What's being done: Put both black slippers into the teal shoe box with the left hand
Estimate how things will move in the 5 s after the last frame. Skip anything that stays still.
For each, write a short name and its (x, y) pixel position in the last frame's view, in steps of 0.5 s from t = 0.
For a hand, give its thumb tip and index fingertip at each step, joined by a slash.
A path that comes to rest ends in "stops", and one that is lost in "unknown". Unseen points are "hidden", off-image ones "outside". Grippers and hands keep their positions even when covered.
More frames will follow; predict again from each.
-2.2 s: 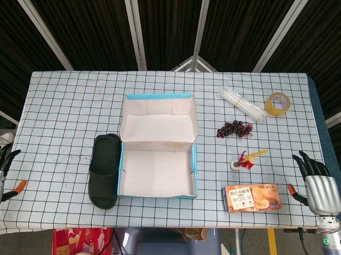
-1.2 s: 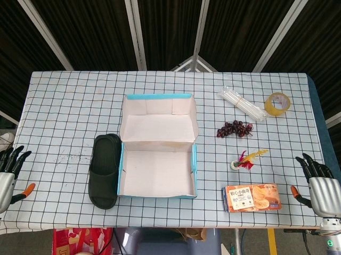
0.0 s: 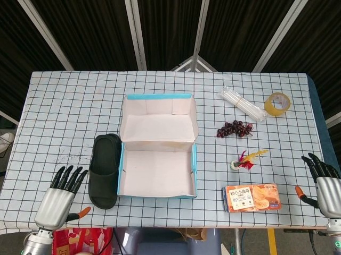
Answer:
black slipper: (103, 172) (103, 172) (103, 172) (103, 172) (103, 172) (103, 172) (104, 171) (104, 171) (104, 171) (102, 169) (89, 163)
left robot hand: (90, 208)/(87, 171) (94, 207)/(90, 172) (96, 205)/(93, 171) (95, 202)/(94, 169) (94, 201)/(98, 170) (95, 200)/(100, 170) (96, 199)/(102, 170) (97, 197)/(106, 170) (96, 197)/(105, 172) (95, 195)/(102, 174) (82, 191)/(89, 171)

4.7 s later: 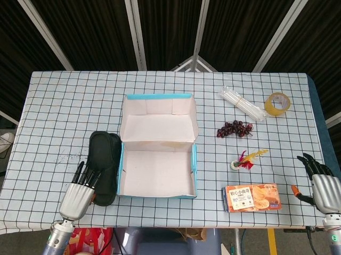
black slipper: (101, 168) (82, 160) (71, 130) (111, 133) (125, 149) (134, 149) (145, 152) (150, 153) (153, 152) (155, 150) (156, 151)
left robot hand: (95, 194)/(101, 173) (73, 188)/(80, 169) (58, 159)/(75, 145) (80, 153)/(119, 142) (95, 158)/(135, 164) (107, 149)/(145, 163) (120, 150)/(154, 166) (126, 151)/(158, 166) (130, 149)/(162, 164) (133, 147)/(164, 162) (134, 150)/(165, 163)
right robot hand: (293, 186)/(297, 157) (292, 186)/(297, 157) (291, 186)/(296, 157) (291, 186)/(295, 157) (293, 186)/(298, 157) (296, 185)/(302, 156) (298, 185)/(306, 156) (300, 184)/(308, 156) (302, 184)/(311, 155) stops

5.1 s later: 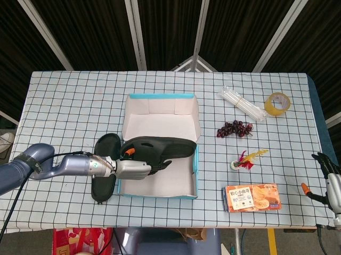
black slipper: (156, 151) (155, 152) (153, 155) (152, 154) (152, 154) (152, 155) (151, 156) (150, 157) (149, 155) (149, 151) (148, 149)
teal shoe box: (160, 146) (159, 146) (157, 146) (156, 145) (155, 145) (154, 145) (153, 145) (152, 144) (151, 143) (150, 140) (149, 139)
left robot hand: (134, 150)/(165, 164) (134, 151)/(165, 164) (133, 154)/(165, 167) (134, 156)/(165, 167) (134, 158)/(166, 167) (133, 160)/(165, 168) (132, 161)/(164, 168) (131, 163)/(163, 170) (130, 161)/(163, 167) (129, 157)/(164, 163) (127, 155)/(163, 161)

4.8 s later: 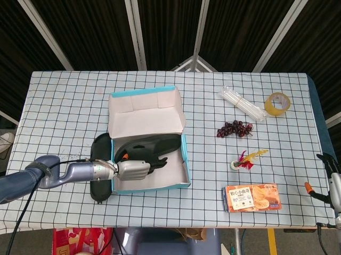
left robot hand: (127, 155)/(163, 161) (127, 154)/(163, 161) (126, 152)/(162, 162) (126, 149)/(163, 160) (129, 146)/(166, 158) (129, 149)/(166, 158) (127, 145)/(164, 143) (131, 150)/(149, 145) (135, 154)/(143, 145) (138, 157)/(147, 145) (138, 157)/(147, 145)

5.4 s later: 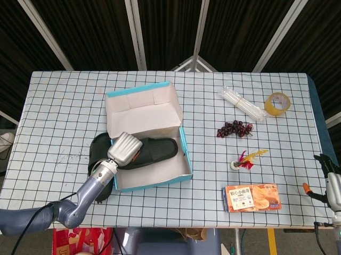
left robot hand: (138, 154)/(142, 146) (138, 156)/(143, 148) (140, 155)/(145, 147) (139, 150)/(144, 141) (115, 150)/(124, 130) (73, 167)/(84, 130) (73, 174)/(79, 138) (78, 163)/(83, 128) (81, 162)/(88, 129) (87, 164)/(95, 132) (91, 163)/(99, 132)
right robot hand: (304, 184)/(314, 156) (304, 184)/(314, 156) (303, 184)/(313, 156) (304, 183)/(314, 156) (304, 184)/(315, 156) (304, 184)/(315, 156) (302, 184)/(312, 157) (291, 185)/(299, 159) (295, 189)/(303, 162) (299, 188)/(306, 160) (295, 185)/(301, 156)

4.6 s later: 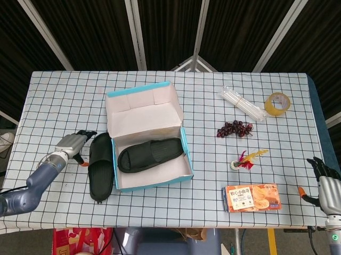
black slipper: (101, 167) (101, 167) (102, 167) (103, 167) (100, 166) (86, 163) (76, 146) (107, 130) (144, 138) (158, 149) (157, 161)
left robot hand: (88, 164)/(96, 133) (92, 163)/(100, 132) (96, 164)/(103, 134) (100, 165)/(106, 138) (99, 162)/(104, 137) (86, 157)/(90, 131) (73, 148)/(84, 117) (103, 142)/(126, 116) (145, 151)/(170, 135) (160, 160)/(186, 145) (161, 171)/(187, 155)
right robot hand: (299, 188)/(307, 159) (294, 185)/(299, 156) (295, 184)/(301, 155) (297, 184)/(303, 155) (297, 184)/(303, 155) (298, 184)/(305, 155) (299, 185)/(307, 155) (302, 185)/(311, 155) (305, 185)/(314, 156) (309, 191)/(318, 161) (305, 189)/(314, 159)

